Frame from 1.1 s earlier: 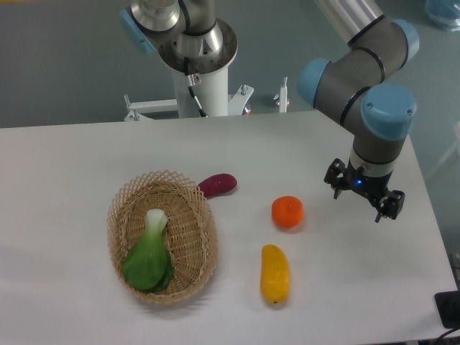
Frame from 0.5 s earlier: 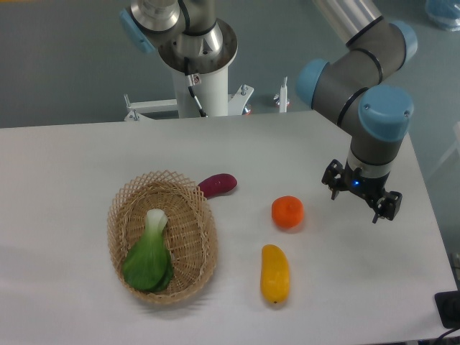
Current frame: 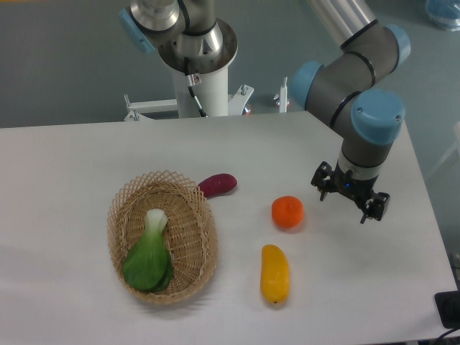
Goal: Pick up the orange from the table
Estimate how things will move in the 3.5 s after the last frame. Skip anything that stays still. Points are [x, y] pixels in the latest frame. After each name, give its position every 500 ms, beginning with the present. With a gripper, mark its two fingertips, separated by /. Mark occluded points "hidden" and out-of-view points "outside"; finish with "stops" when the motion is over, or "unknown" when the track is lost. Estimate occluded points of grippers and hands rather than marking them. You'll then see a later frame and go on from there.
orange: [287, 212] [287, 212] [287, 212] [287, 212] [288, 213] [297, 216] [321, 223] [337, 227]
gripper: [364, 219]/[327, 199] [334, 219]/[299, 197] [311, 213]/[280, 191] [303, 217]/[273, 196] [299, 223]/[274, 205] [304, 225]/[282, 209] [335, 231]/[309, 216] [355, 236]/[326, 221]

